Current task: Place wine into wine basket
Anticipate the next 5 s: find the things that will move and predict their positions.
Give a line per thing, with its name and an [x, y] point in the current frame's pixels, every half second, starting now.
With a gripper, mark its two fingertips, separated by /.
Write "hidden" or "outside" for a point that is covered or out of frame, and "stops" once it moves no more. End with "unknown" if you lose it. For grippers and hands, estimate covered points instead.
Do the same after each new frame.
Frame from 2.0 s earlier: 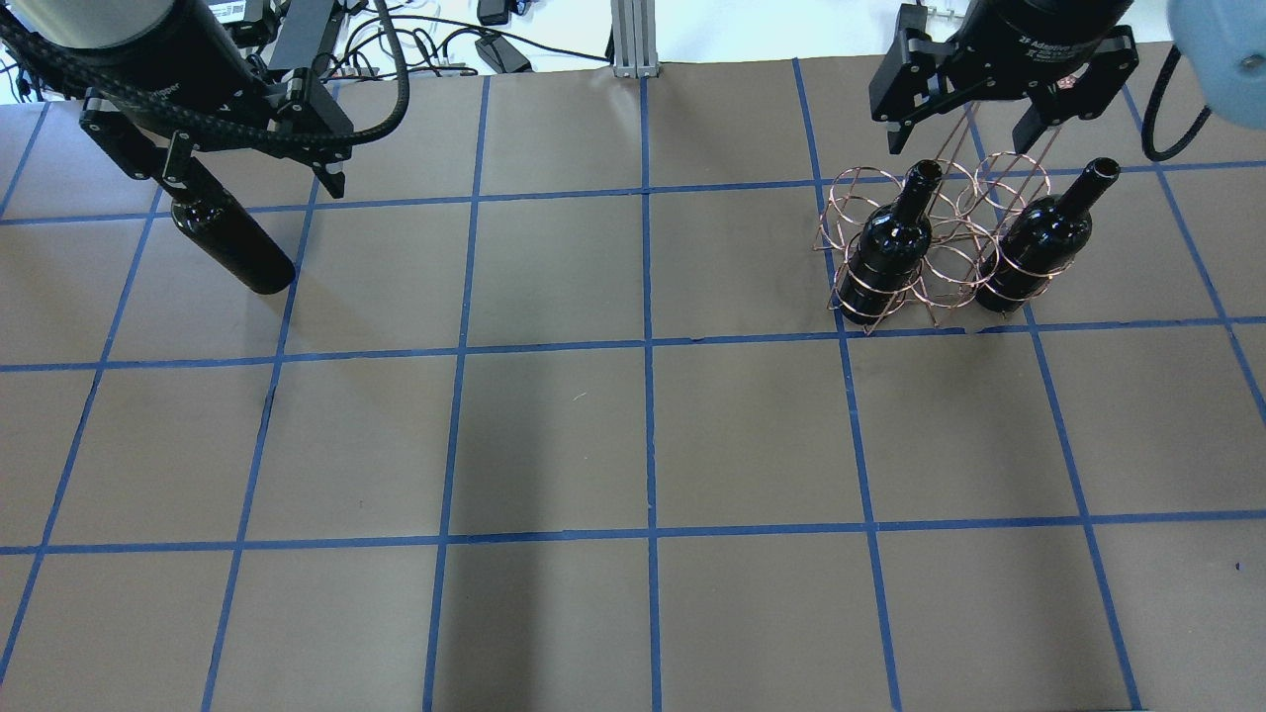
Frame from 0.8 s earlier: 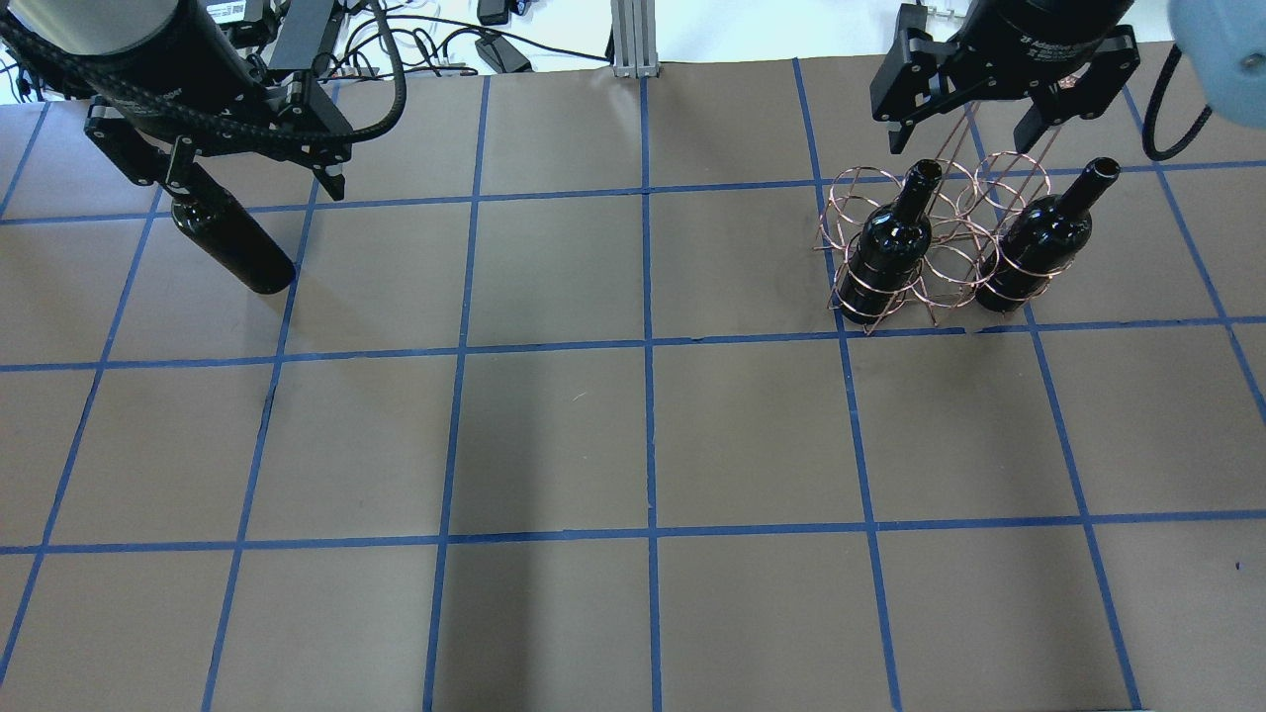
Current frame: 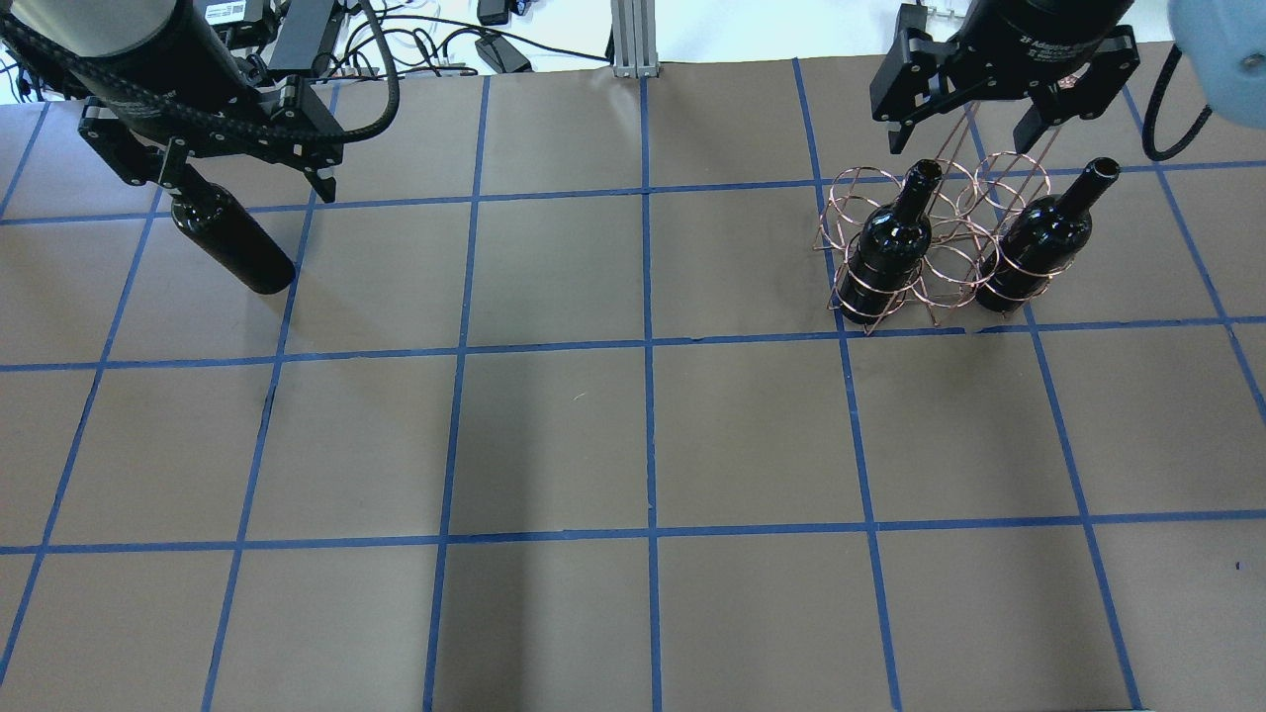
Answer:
dark wine bottle: [228, 231] [228, 231] [228, 231] [228, 231] [228, 231] [228, 231] [228, 231] [228, 231] [229, 228] [233, 221] [278, 218]
robot's left gripper: [208, 204]/[317, 193] [69, 191]/[174, 181] [57, 148]/[153, 145] [81, 131]/[165, 126] [126, 151]/[202, 142] [137, 175]/[212, 166] [142, 178]/[210, 171] [147, 178]/[207, 171] [163, 186]/[202, 181] [169, 182]/[196, 179] [211, 162]/[239, 157]

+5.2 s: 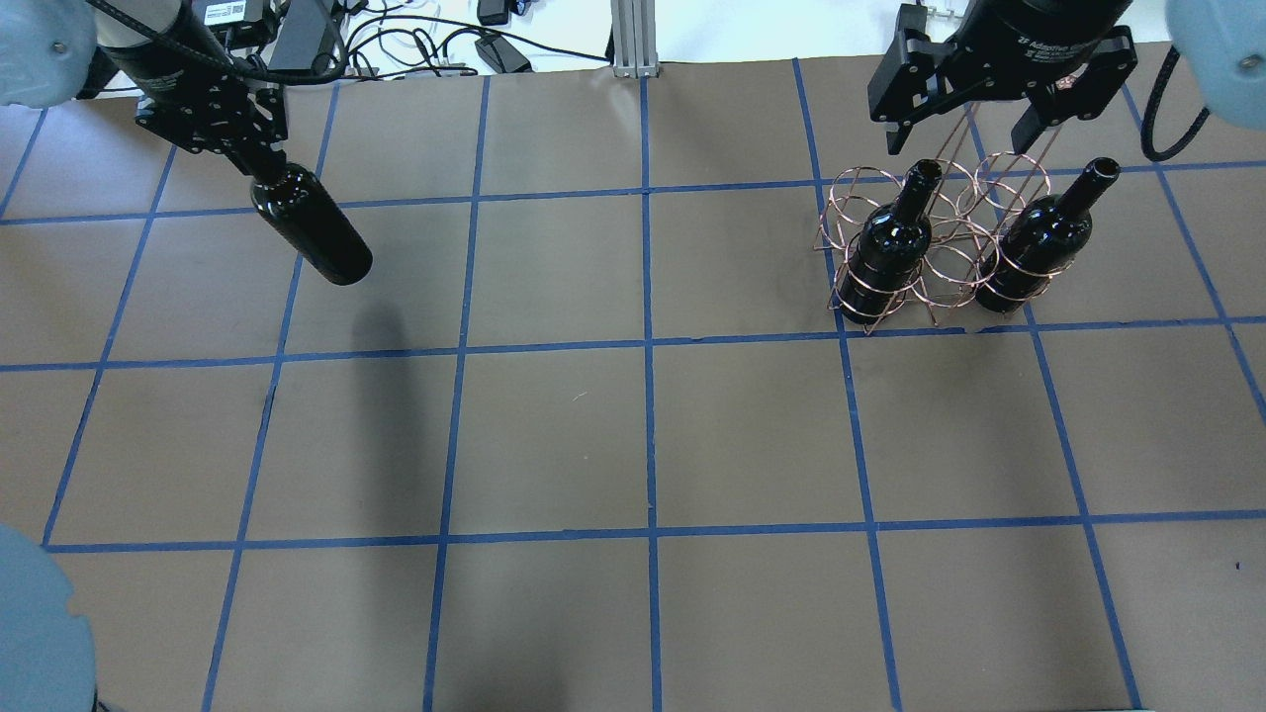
dark wine bottle: [305, 218] [402, 244] [514, 289] [555, 346] [586, 372] [593, 377] [596, 379] [599, 381] [603, 385] stops
robot's left gripper: [241, 164]/[271, 160] [351, 196]/[382, 192] [474, 238]/[506, 236] [533, 303]/[564, 303] [561, 324]/[593, 324] [575, 330]/[606, 331] [575, 332]/[606, 334] [576, 336]/[607, 339] [579, 339]/[610, 342] [577, 339]/[615, 342] [543, 318]/[632, 326]

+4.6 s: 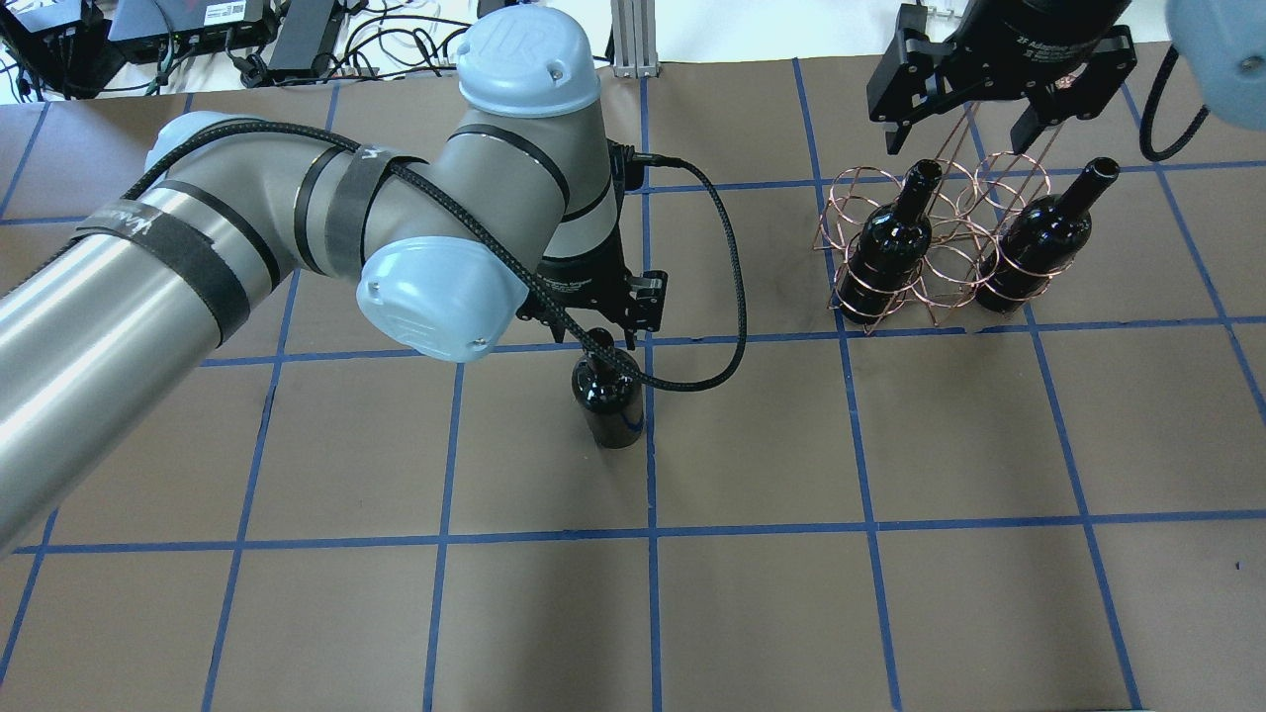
dark wine bottle: [607, 390] [607, 390] [607, 390] [607, 390] [607, 390] [607, 390] [607, 390] [609, 385] [622, 367] [749, 340] [907, 308]
robot's left gripper: [570, 337]/[622, 341] [540, 311]/[630, 318] [458, 230]/[558, 228] [270, 168]/[374, 158] [163, 190]/[276, 181] [184, 204]/[295, 192] [191, 226]/[301, 216] [187, 236]/[297, 226] [186, 235]/[297, 226] [225, 236]/[334, 230] [250, 234]/[357, 230]
robot's right gripper: [896, 144]/[1012, 144] [895, 144]/[1011, 144] [850, 131]/[962, 134] [710, 179]/[817, 182] [574, 251]/[668, 257] [553, 316]/[642, 319] [573, 345]/[639, 346] [591, 344]/[623, 344] [610, 318]/[643, 319] [754, 281]/[792, 281] [971, 230]/[1013, 226]

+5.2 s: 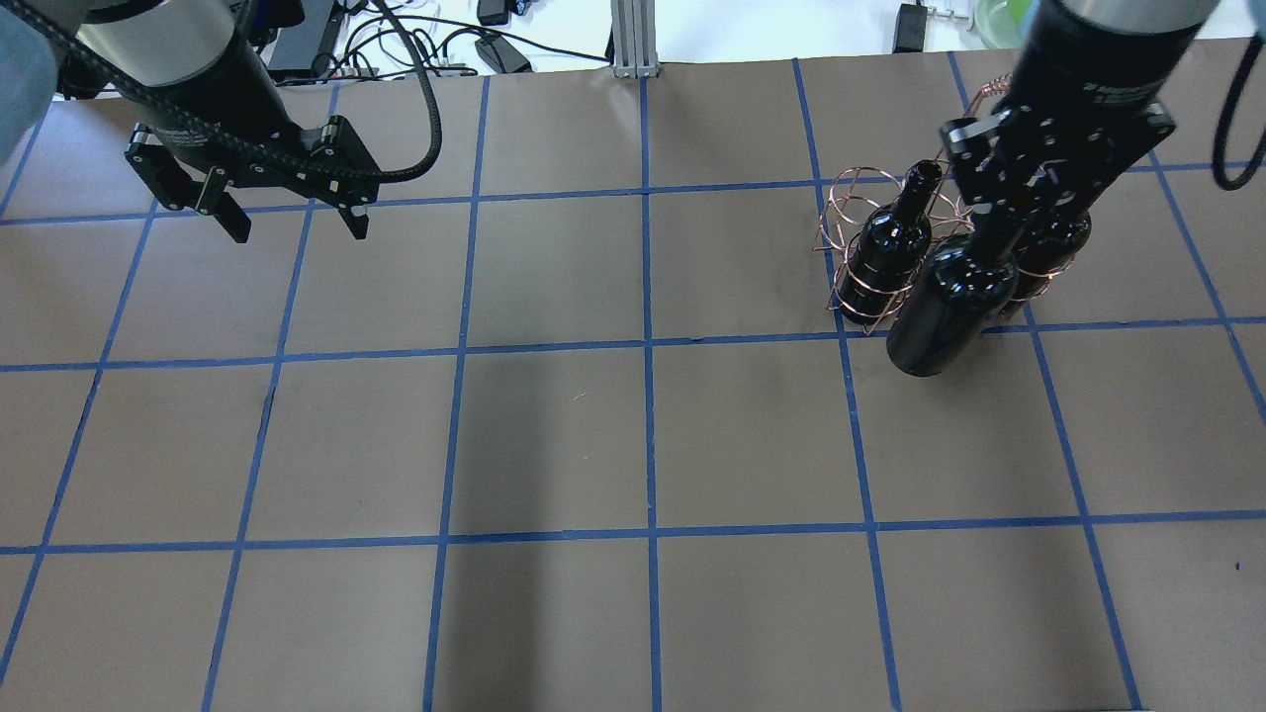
dark wine bottle: [955, 297] [1037, 215] [1032, 163] [1012, 176] [998, 187] [990, 198] [980, 216] [966, 239] stops
robot's right gripper: [1031, 215]/[1073, 210] [1102, 132]/[1146, 129] [1079, 78]/[1118, 75] [1055, 91]/[1092, 88] [1040, 102]/[1077, 100] [1029, 117]/[1064, 114] [1009, 151]/[1042, 149] [1000, 170]/[1035, 168] [996, 159]/[1061, 156] [1036, 159]/[1118, 156] [1025, 164]/[1147, 157]

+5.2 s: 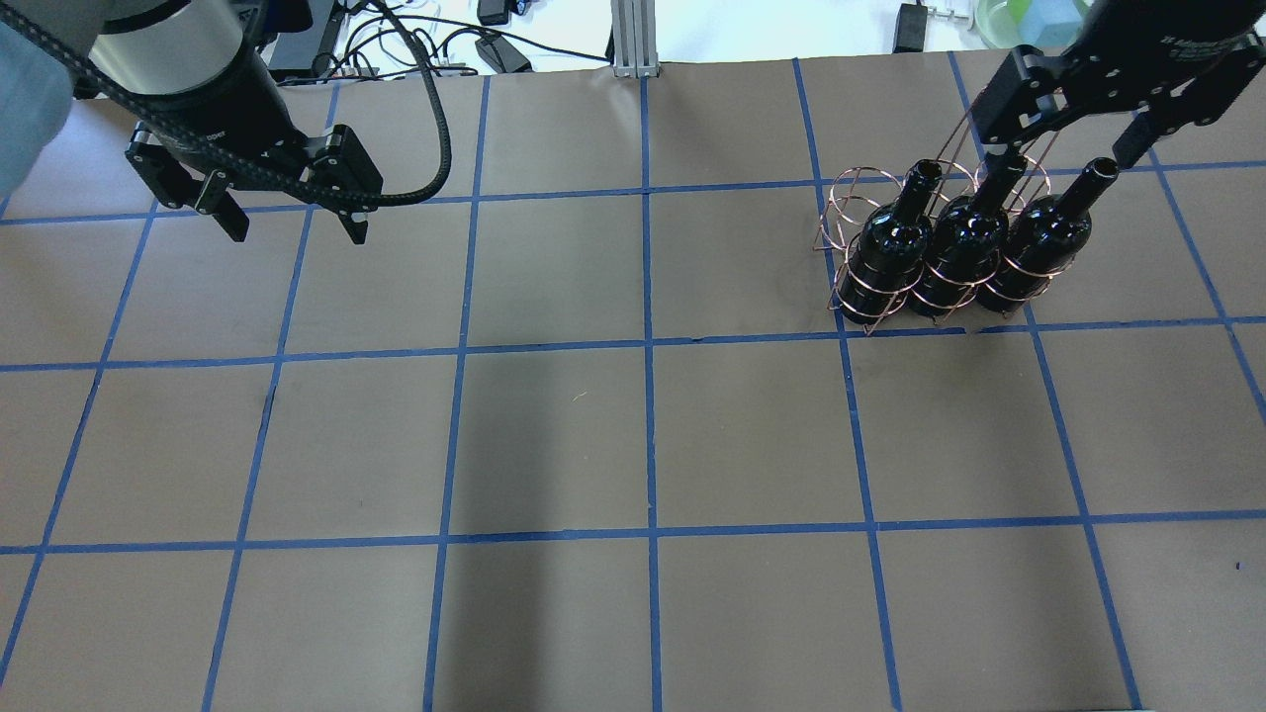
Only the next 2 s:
robot's right gripper: [994, 170]/[1115, 160] [889, 190]/[1009, 179] [874, 184]/[992, 173] [859, 174]/[973, 165] [853, 183]/[968, 178]

